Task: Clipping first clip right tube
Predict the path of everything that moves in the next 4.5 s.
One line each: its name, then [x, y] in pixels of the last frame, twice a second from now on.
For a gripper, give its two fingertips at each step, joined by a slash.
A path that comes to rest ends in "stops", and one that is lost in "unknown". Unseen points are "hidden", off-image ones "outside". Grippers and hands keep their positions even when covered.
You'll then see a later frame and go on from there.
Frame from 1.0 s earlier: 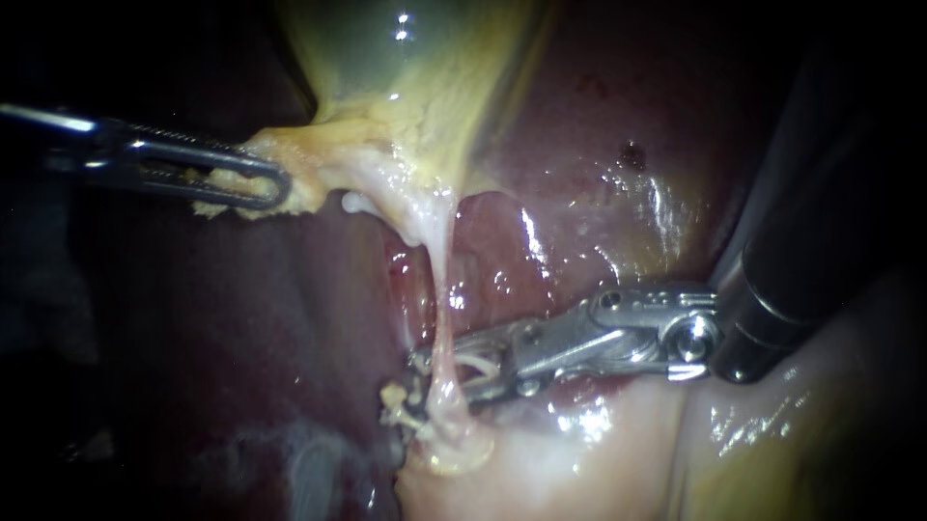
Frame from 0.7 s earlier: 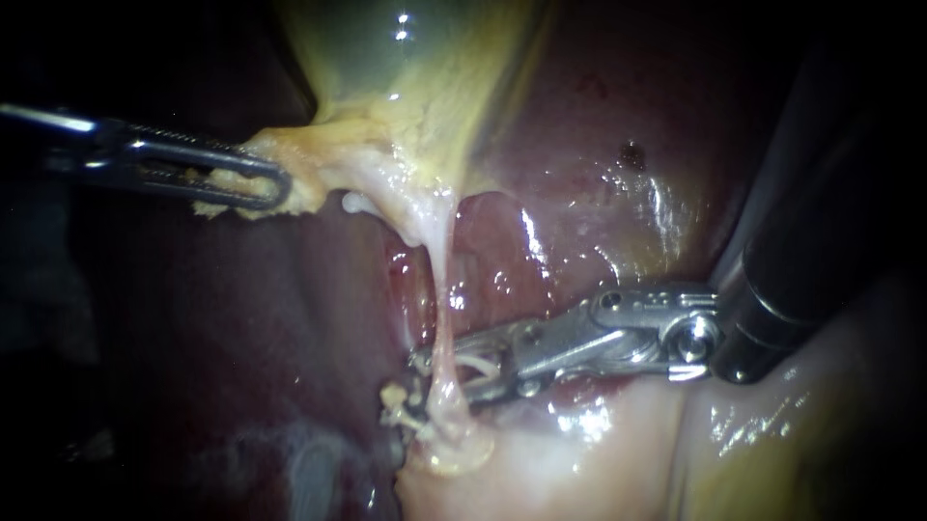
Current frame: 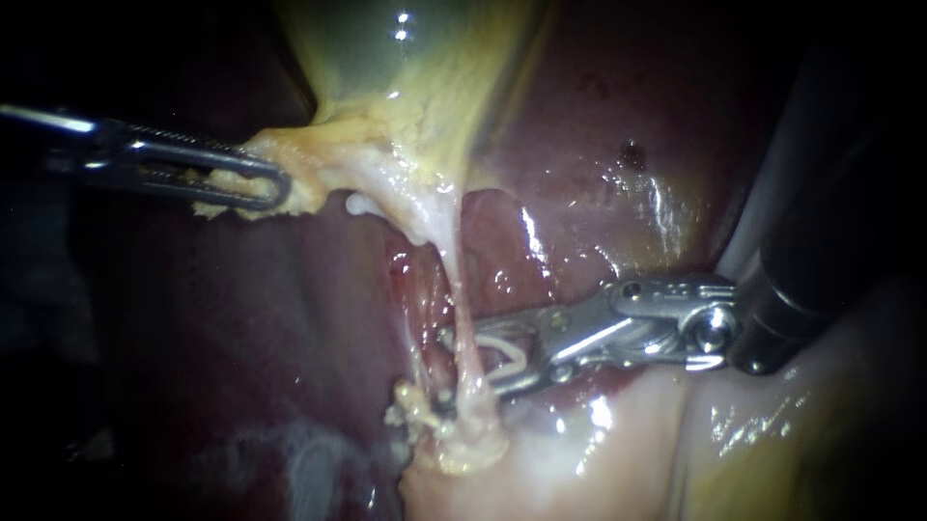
white surgical clip: [484, 362] [508, 339] [518, 337] [520, 339] [490, 366] [459, 396] [436, 414] [433, 411] stops
thin pink tissue tube: [462, 321] [462, 317] [462, 314] [462, 314] [456, 316] [449, 317] [444, 319] stops
right gripper: [436, 337]/[449, 402] [463, 313]/[468, 379] [476, 310]/[472, 376] [478, 310]/[475, 378] [445, 338]/[450, 407] [410, 369]/[422, 439] [386, 391]/[401, 457] [384, 395]/[393, 446] [382, 400]/[385, 435] [386, 402]/[389, 428]

